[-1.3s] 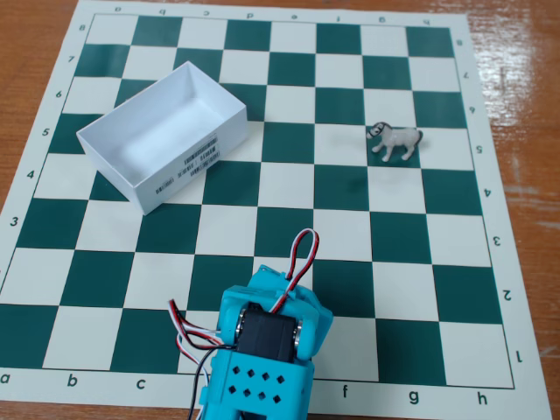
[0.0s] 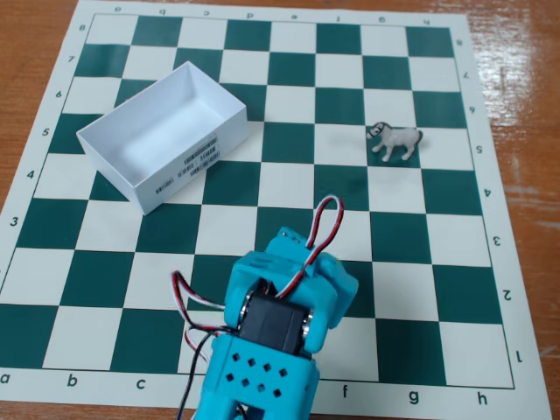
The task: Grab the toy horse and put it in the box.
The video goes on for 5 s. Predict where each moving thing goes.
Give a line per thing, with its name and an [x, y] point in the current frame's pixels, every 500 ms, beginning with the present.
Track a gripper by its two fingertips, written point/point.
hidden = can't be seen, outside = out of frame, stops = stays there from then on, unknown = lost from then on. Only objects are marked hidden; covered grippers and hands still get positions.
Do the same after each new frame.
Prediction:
gripper: outside [314, 298]/[314, 298] [331, 255]/[331, 255] [333, 247]/[333, 247] [365, 205]/[358, 211] [369, 222]/[355, 232] [359, 243]/[342, 251] [363, 239]/[346, 248] [363, 239]/[359, 241] [309, 205]/[305, 209] [211, 192]/[210, 198]

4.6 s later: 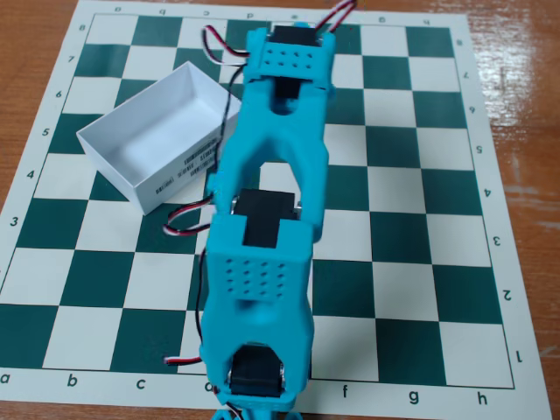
gripper: [288, 195]/[284, 199] [199, 195]/[198, 200] [190, 217]/[189, 222] [217, 212]/[214, 227] [213, 189]/[211, 197] [263, 285]/[263, 285] [279, 392]/[279, 392] outside outside stops

